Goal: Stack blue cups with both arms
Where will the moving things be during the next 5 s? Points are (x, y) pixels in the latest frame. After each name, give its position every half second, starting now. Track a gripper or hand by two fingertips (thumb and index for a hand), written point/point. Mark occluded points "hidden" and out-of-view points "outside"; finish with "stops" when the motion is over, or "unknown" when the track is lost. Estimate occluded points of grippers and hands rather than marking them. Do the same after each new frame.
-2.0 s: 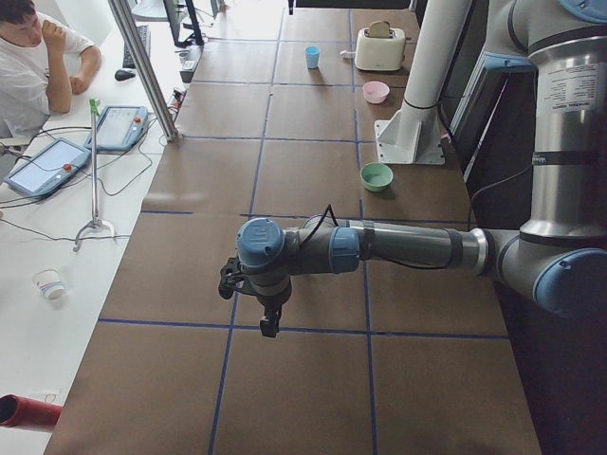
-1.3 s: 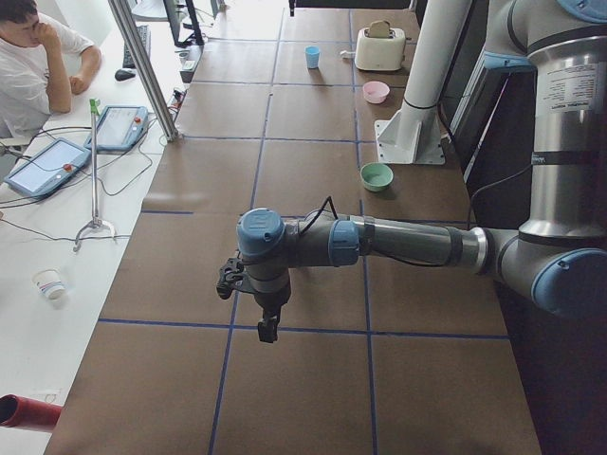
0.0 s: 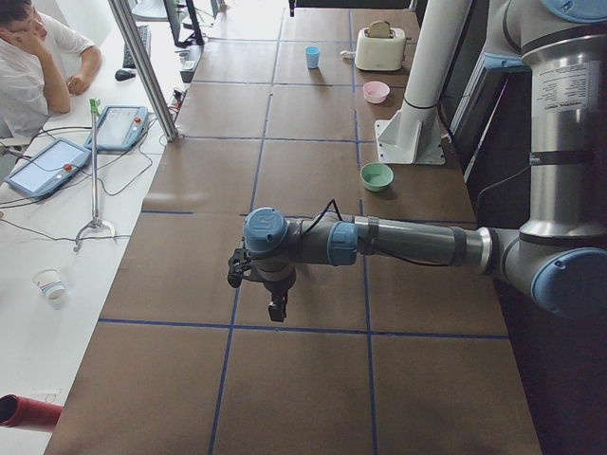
light blue cup: hidden (297, 250) hidden hidden hidden hidden hidden (292, 122) (299, 128) (303, 131) (303, 131)
left gripper: (277, 321)/(279, 316) (282, 296)/(284, 289) (287, 286)/(289, 279) (293, 277)/(295, 268) (291, 272)/(293, 266) (287, 243)/(289, 238) (288, 188)/(288, 185) (295, 131)/(293, 128) (302, 136)/(301, 131) (304, 136)/(305, 132) (299, 131)/(302, 126)
right gripper: (291, 17)/(291, 14) (291, 18)/(291, 15) (292, 19)/(292, 16) (292, 21)/(292, 18) (292, 21)/(292, 19) (292, 22)/(292, 19) (292, 23)/(292, 20) (292, 24)/(292, 21) (292, 26)/(292, 23) (294, 29)/(294, 26) (298, 32)/(298, 29)

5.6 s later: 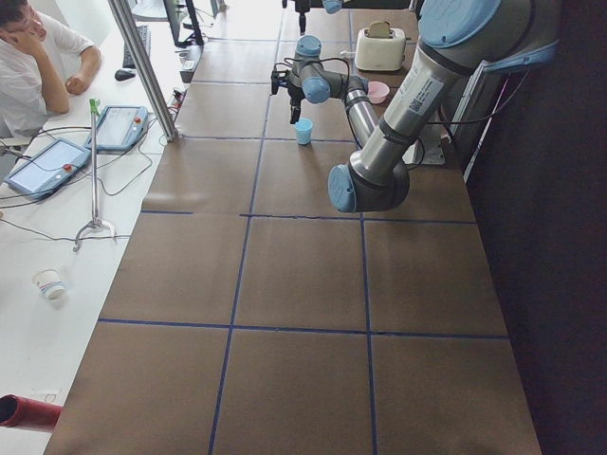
light blue cup: hidden hidden hidden hidden hidden hidden (300, 69) (299, 94) hidden hidden hidden
left gripper: (293, 124)/(298, 119) (291, 126)/(296, 121) (289, 125)/(294, 121) (287, 122)/(292, 118) (284, 121)/(288, 117) (266, 136)/(269, 132) (256, 148)/(258, 145) (255, 156)/(257, 153) stops
right gripper: (303, 35)/(303, 32) (312, 39)/(311, 36) (315, 41)/(314, 38) (314, 41)/(313, 39) (312, 42)/(311, 39) (306, 48)/(305, 45) (301, 62)/(301, 59) (299, 87)/(300, 84) (300, 98)/(301, 95) (302, 104)/(303, 101) (303, 111)/(304, 107)

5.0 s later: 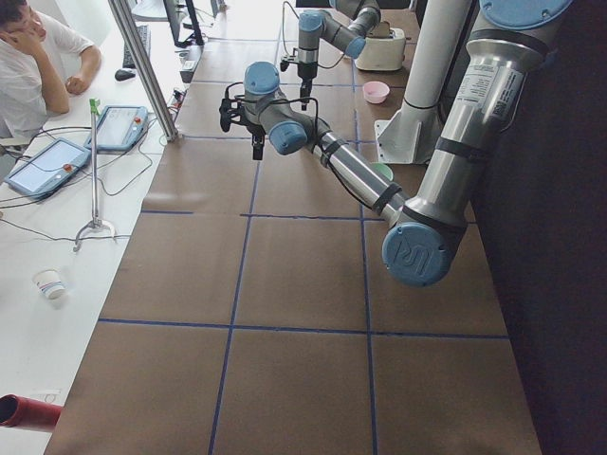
left gripper: (257, 160)/(259, 156) (239, 211)/(243, 207) (221, 262)/(226, 258) (209, 303)/(216, 299) (222, 309)/(229, 305) (231, 314)/(237, 311) (239, 316)/(245, 313) (249, 324)/(254, 320) (259, 332)/(263, 327) (268, 340)/(272, 334) (268, 343)/(271, 337)
right gripper: (303, 111)/(304, 107) (301, 79)/(301, 75) (298, 46)/(298, 43) (297, 20)/(297, 17) (302, 14)/(302, 11) stops
hand on the left: (13, 37)/(2, 32) (14, 38)/(2, 33) (14, 39)/(3, 34) (14, 40)/(3, 35) (14, 40)/(3, 35) (14, 39)/(3, 34) (14, 39)/(3, 33) (14, 39)/(4, 33) (14, 38)/(5, 32) (18, 37)/(10, 31) (58, 31)/(65, 30)

